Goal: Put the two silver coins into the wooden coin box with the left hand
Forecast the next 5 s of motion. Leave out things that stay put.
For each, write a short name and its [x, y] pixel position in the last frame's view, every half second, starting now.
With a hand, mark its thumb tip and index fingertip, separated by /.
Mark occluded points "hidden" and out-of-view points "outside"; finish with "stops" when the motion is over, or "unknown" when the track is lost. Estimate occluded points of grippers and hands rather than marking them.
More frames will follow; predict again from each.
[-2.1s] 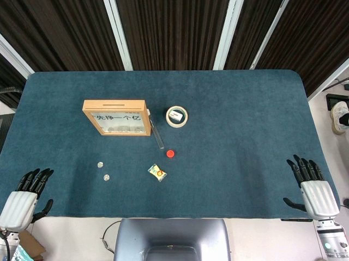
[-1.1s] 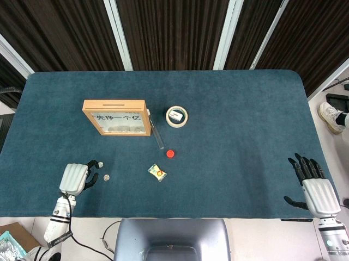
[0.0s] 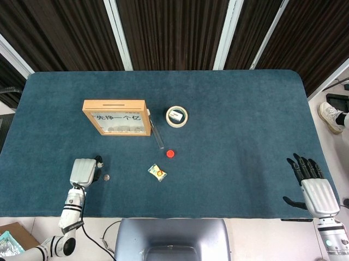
silver coin: [100, 165] [100, 165] [99, 165] [99, 165] [100, 165] [100, 163] [91, 143] [77, 111] [94, 97] [104, 100] [108, 103]
left robot hand: [100, 170]/[101, 163] [100, 169]/[101, 163] [100, 168]/[101, 163] [99, 166]/[101, 163] [100, 166]/[100, 163] [100, 164]/[100, 161] [91, 144]/[91, 141] [77, 113]/[76, 110] [93, 99]/[93, 96] [104, 102]/[104, 98] [108, 104]/[108, 102]
right robot hand: [284, 197]/[287, 158] [284, 197]/[287, 158] [284, 197]/[288, 158] [284, 197]/[288, 158] [284, 197]/[288, 158] [284, 197]/[288, 158] [286, 196]/[290, 157] [288, 194]/[294, 154] [294, 192]/[303, 153] [298, 191]/[307, 153] [298, 192]/[307, 153]

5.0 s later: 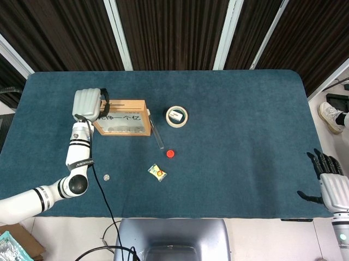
left robot hand: [108, 104]/[108, 102] [109, 105]/[109, 103] [108, 104]/[110, 93] [113, 116]/[117, 101] [101, 175]/[105, 165] [104, 189]/[106, 179] [105, 184]/[107, 177] [105, 182]/[108, 176] [105, 182]/[108, 176] stops
right robot hand: [298, 192]/[307, 153] [298, 191]/[308, 152] [298, 191]/[308, 152] [296, 192]/[304, 153] [288, 195]/[295, 156] stops

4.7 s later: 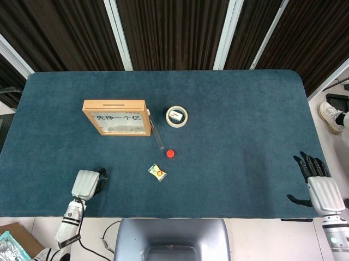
silver coin: [105, 178] [104, 179] [105, 179] [104, 178] [103, 167] [99, 130] [97, 101] [103, 101] [108, 103] [111, 104] [112, 104]
left robot hand: [104, 181]/[106, 177] [104, 181]/[105, 177] [104, 180]/[105, 177] [104, 179]/[104, 177] [102, 169]/[103, 165] [98, 131]/[98, 128] [96, 102]/[96, 99] [101, 102]/[102, 99] [107, 105]/[107, 102] [110, 105]/[110, 102] [110, 105]/[110, 103]
right robot hand: [288, 195]/[293, 157] [287, 196]/[293, 157] [287, 196]/[293, 157] [287, 196]/[293, 157] [288, 196]/[293, 157] [290, 194]/[297, 155] [292, 193]/[300, 153] [295, 192]/[304, 152] stops

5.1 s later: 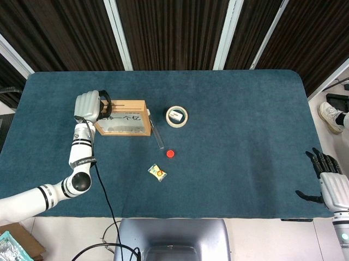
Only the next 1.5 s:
silver coin: [112, 104] [124, 126] [128, 128] [128, 128]
left robot hand: [110, 105]/[110, 103] [110, 105]/[112, 99] [97, 131]/[98, 113] [45, 187]/[43, 158]
right robot hand: [296, 191]/[305, 152] [296, 191]/[305, 152] [290, 195]/[297, 155] [282, 198]/[285, 159]

